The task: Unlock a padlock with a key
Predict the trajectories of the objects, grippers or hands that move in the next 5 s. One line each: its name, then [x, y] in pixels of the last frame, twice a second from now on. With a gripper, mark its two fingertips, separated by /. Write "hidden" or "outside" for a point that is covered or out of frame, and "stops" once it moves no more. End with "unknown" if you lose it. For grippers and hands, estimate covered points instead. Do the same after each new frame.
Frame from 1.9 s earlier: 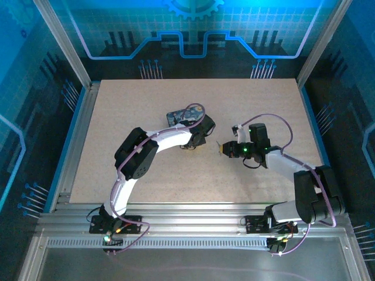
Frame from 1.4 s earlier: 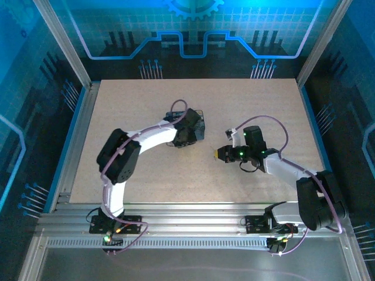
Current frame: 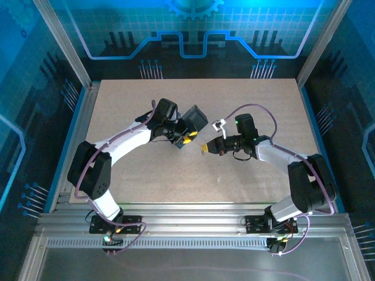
dark blue tin box: [188, 126] [187, 125] [186, 124] [182, 122] [179, 122] [179, 121] [178, 120] [179, 117] stops
small brass padlock: [190, 138] [190, 137] [189, 136] [186, 136] [183, 136] [183, 135] [183, 134] [182, 133] [181, 133] stops
small silver keys on a ring: [202, 148] [202, 145] [199, 143] [195, 141] [193, 142] [192, 141] [191, 141] [189, 140] stops
robot's left gripper: [193, 135]/[196, 131] [193, 135]/[196, 130] [192, 133]/[195, 128] [187, 133]/[190, 129] [185, 133]/[188, 129] [185, 133]/[188, 128] [185, 132]/[188, 127] [184, 130]/[188, 125] [183, 130]/[187, 126] stops
robot's right gripper: [204, 147]/[204, 147] [204, 144]/[204, 144] [202, 142]/[202, 142] [197, 141]/[197, 141] [196, 141]/[196, 141] [194, 142]/[194, 142] [193, 140]/[193, 140] [192, 139]/[192, 139] [190, 139]/[190, 139] stops

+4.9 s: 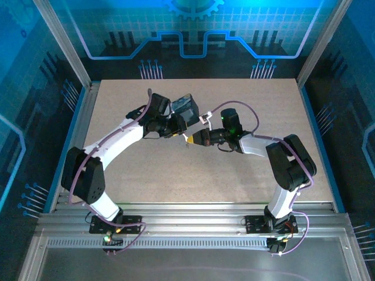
dark blue tin box: [178, 114] [177, 117] [175, 121] [175, 125] stops
small brass padlock: [179, 133] [178, 135] [179, 135] stops
small silver keys on a ring: [186, 140] [187, 140] [187, 146] [188, 148] [189, 148] [188, 147] stops
robot's left gripper: [181, 130]/[185, 126] [180, 131]/[184, 128] [179, 132]/[183, 128] [180, 136]/[184, 132] [180, 136]/[184, 132] [179, 137]/[183, 132] [178, 139]/[182, 134] [178, 138]/[182, 133] stops
robot's right gripper: [189, 139]/[189, 139] [188, 138]/[188, 138] [190, 144]/[190, 144] [191, 147]/[191, 147] [191, 145]/[191, 145] [191, 145]/[191, 145] stops

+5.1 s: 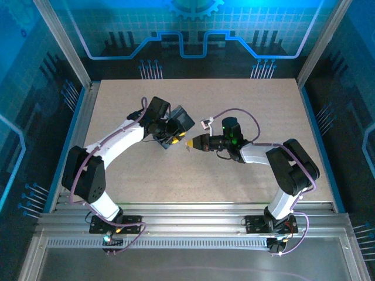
robot's right gripper: [189, 142]/[189, 142] [188, 142]/[188, 142] [187, 142]/[187, 142] [186, 141]/[186, 141] [186, 142]/[186, 142] [184, 141]/[184, 141] [182, 138]/[182, 138] [184, 138]/[185, 139] [183, 138]/[184, 139] stops

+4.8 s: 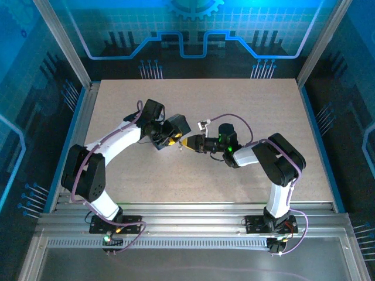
robot's right gripper: [183, 141]/[184, 141] [183, 142]/[183, 142] [181, 141]/[181, 141] [179, 140]/[179, 140] [187, 140]/[189, 141] [191, 152]/[195, 148] [185, 149]/[187, 144] [182, 147]/[184, 141] [179, 143]/[181, 139] [180, 142]/[181, 140] [182, 139]/[182, 139]

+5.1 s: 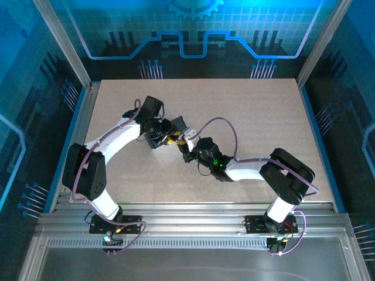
dark blue tin box: [166, 132] [167, 133] [167, 133] [168, 133] [171, 135] [173, 136] [178, 140] [183, 144] stops
small brass padlock: [174, 138] [175, 139] [173, 138] [172, 138] [172, 132] [174, 132] [177, 134] [181, 137] stops
small silver keys on a ring: [178, 142] [179, 143] hidden hidden [177, 137] [179, 137] hidden hidden hidden [190, 140] [192, 140]
robot's left gripper: [175, 137]/[178, 132] [175, 138]/[179, 133] [175, 138]/[179, 133] [174, 138]/[177, 133] [156, 135]/[163, 124] [150, 136]/[159, 128] [153, 137]/[162, 129] [158, 133]/[167, 125] [159, 130]/[168, 123] [160, 130]/[169, 123] [161, 128]/[170, 120]
robot's right gripper: [182, 140]/[182, 140] [188, 138]/[194, 137] [178, 139]/[183, 139] [175, 137]/[177, 137] [182, 140]/[183, 140] [184, 136]/[186, 136] [189, 137]/[191, 136] [193, 137]/[195, 135] [191, 140]/[195, 133] [189, 139]/[195, 132] [195, 127]/[202, 124]

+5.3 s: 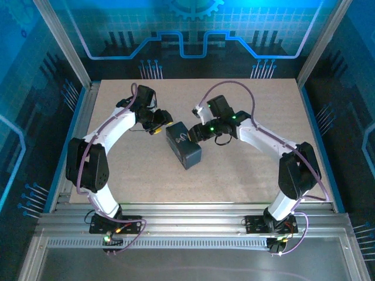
small brass padlock: [182, 138] [182, 136] [182, 136] [179, 136] [179, 136] [181, 134] [184, 132] [206, 133] [221, 135] hidden hidden
small silver keys on a ring: [190, 139] [190, 141] [190, 140] [190, 139] [189, 139] [190, 138] [191, 137] [211, 141] [224, 146] hidden hidden
robot's left gripper: [162, 128]/[170, 120] [162, 128]/[170, 120] [162, 128]/[170, 120] [162, 128]/[170, 120] [162, 128]/[171, 120] [162, 128]/[171, 121] [162, 128]/[171, 121] [159, 125]/[167, 117] [157, 126]/[166, 117] [155, 130]/[164, 121] [155, 131]/[163, 123]
robot's right gripper: [191, 135]/[197, 133] [193, 140]/[200, 137] [192, 136]/[199, 134] [190, 133]/[192, 133] [188, 133]/[191, 132] [186, 136]/[188, 135] [187, 132]/[188, 132] [213, 127]/[213, 127] [225, 140]/[233, 143] [200, 129]/[216, 125] [181, 152]/[196, 140]

